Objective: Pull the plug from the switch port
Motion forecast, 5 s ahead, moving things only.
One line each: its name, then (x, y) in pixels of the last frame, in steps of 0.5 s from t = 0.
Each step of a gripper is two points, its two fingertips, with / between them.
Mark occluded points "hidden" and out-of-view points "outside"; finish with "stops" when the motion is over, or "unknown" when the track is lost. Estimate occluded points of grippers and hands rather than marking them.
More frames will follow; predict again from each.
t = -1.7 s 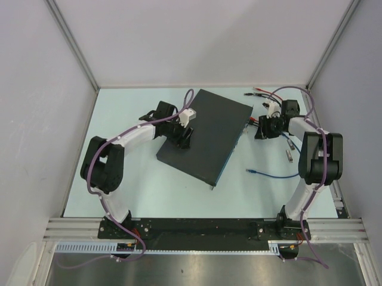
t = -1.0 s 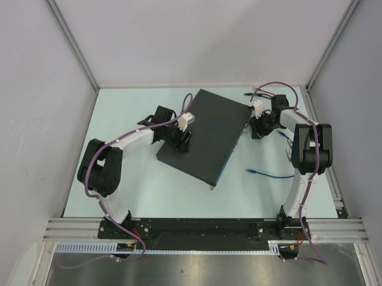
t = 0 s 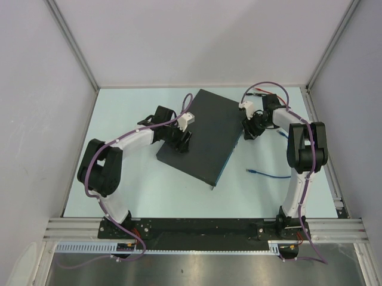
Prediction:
silver transceiver module: (244, 130) (244, 130) (245, 130) (256, 133) (277, 140) (283, 151) (283, 151) hidden (283, 151) stops
robot's left gripper: (180, 143)/(188, 151) (180, 143)/(188, 151) (181, 143)/(189, 150) (181, 143)/(189, 150) (185, 140)/(193, 147) (185, 141)/(193, 148) (175, 140)/(184, 145) (175, 138)/(184, 143) (175, 139)/(184, 144) (178, 135)/(186, 140) (180, 144)/(188, 150)
robot's right gripper: (245, 138)/(249, 134) (247, 135)/(247, 134) (247, 135)/(248, 135) (257, 139)/(258, 138) (287, 140)/(287, 140) (280, 137)/(286, 136) (241, 162)/(241, 162) (225, 175)/(225, 175) (234, 130)/(239, 127) (253, 118)/(258, 122) (248, 121)/(252, 123)

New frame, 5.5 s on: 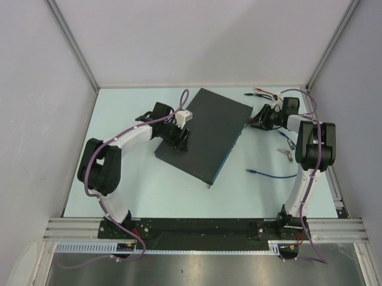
silver transceiver module: (244, 125) (244, 125) (244, 125) (244, 125) (244, 125) (244, 125) (244, 125) (244, 125) (244, 125) (248, 129) (253, 134)
robot's right gripper: (248, 123)/(251, 125) (247, 124)/(250, 127) (246, 126)/(249, 128) (267, 140)/(270, 142) (247, 138)/(253, 137) (247, 128)/(250, 131) (244, 124)/(247, 127) (245, 125)/(247, 128) (246, 126)/(247, 128) (246, 127)/(246, 127) (258, 137)/(258, 137)

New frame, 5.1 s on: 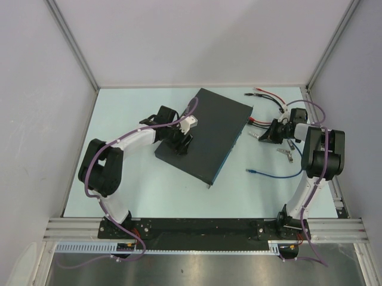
silver transceiver module: (254, 135) (254, 136) (254, 136) (255, 137) (282, 146) (298, 153) hidden hidden (296, 153) stops
robot's left gripper: (179, 144)/(187, 153) (180, 145)/(188, 153) (180, 145)/(188, 153) (181, 145)/(188, 153) (185, 143)/(193, 150) (184, 142)/(192, 149) (162, 138)/(172, 143) (162, 140)/(172, 145) (169, 136)/(178, 142) (186, 128)/(193, 136) (180, 132)/(187, 140)
robot's right gripper: (259, 139)/(259, 139) (251, 139)/(259, 137) (253, 134)/(259, 129) (255, 139)/(256, 138) (280, 144)/(282, 144) (259, 137)/(267, 136) (227, 165)/(227, 165) (218, 164)/(218, 164) (244, 111)/(257, 110) (251, 107)/(255, 109) (254, 112)/(257, 114)

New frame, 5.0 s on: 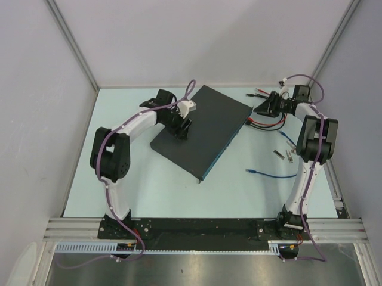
red patch cable: (272, 109) (272, 109) (272, 110) (272, 110) (272, 111) (272, 111) (273, 110) (280, 116) (276, 108) (278, 108) (289, 122)
robot's right gripper: (255, 111)/(257, 113) (253, 116)/(254, 119) (249, 116)/(250, 118) (249, 117)/(250, 119) (249, 118)/(249, 120) (248, 118)/(249, 120) (250, 119)/(250, 119) (257, 125)/(257, 125) (257, 109)/(257, 109) (254, 106)/(254, 106) (264, 128)/(264, 128)

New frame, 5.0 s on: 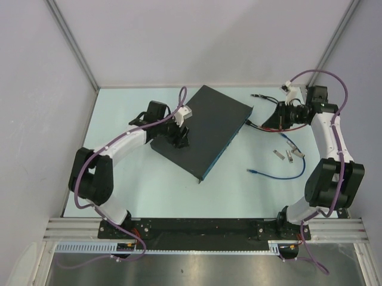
red patch cable: (289, 119) (287, 148) (286, 161) stops
robot's left gripper: (182, 136)/(189, 144) (182, 138)/(189, 146) (185, 140)/(192, 149) (190, 123)/(196, 133) (189, 131)/(196, 139) stops
robot's right gripper: (264, 126)/(264, 126) (265, 160)/(265, 160) (260, 149)/(267, 147) (252, 120)/(257, 122) (249, 119)/(252, 121) (247, 118)/(249, 120) (247, 118)/(248, 119) (248, 117)/(249, 119) (248, 118)/(249, 119) (247, 120)/(248, 122) (246, 121)/(247, 123)

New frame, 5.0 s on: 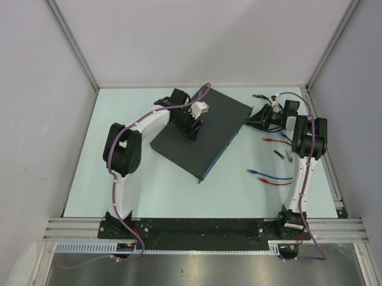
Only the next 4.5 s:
black patch cable: (269, 113) (271, 113) (273, 114) (274, 109) (276, 103) (283, 128) (279, 147) stops
robot's right gripper: (246, 121)/(247, 123) (247, 121)/(247, 122) (250, 122)/(251, 123) (253, 115)/(253, 115) (252, 110)/(252, 110) (261, 144)/(262, 144) (261, 133)/(270, 136) (247, 130)/(258, 130) (245, 114)/(255, 117) (247, 115)/(251, 118)

